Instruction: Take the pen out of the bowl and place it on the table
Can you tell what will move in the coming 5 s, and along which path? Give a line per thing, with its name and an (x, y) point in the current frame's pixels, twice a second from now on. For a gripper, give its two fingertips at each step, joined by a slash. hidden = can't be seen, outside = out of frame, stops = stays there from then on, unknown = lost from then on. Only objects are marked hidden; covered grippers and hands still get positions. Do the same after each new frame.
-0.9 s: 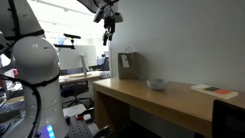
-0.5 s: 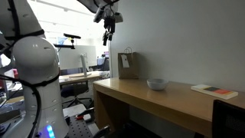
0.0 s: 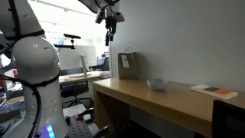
gripper: (112, 41)/(107, 46) (130, 51)/(128, 52) (149, 61)/(148, 60) (153, 70)/(153, 68) (154, 77)/(155, 75) (156, 82)/(157, 80) (157, 86)/(158, 84) (158, 86)/(159, 85) (159, 84)/(159, 84) (158, 79)/(158, 78) (158, 83)/(158, 82)

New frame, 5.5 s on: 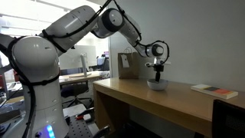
green marker pen: hidden hidden hidden hidden (152, 72) (139, 74) (132, 81) (129, 86) stops
gripper: (157, 86)/(157, 84) (156, 88)/(156, 86) (157, 86)/(157, 86) (158, 82)/(158, 82) (152, 71)/(152, 71) (138, 75)/(138, 74) (130, 83)/(130, 83) (129, 84)/(128, 83) (132, 74)/(129, 73) (134, 65)/(131, 65) (133, 60)/(130, 62)

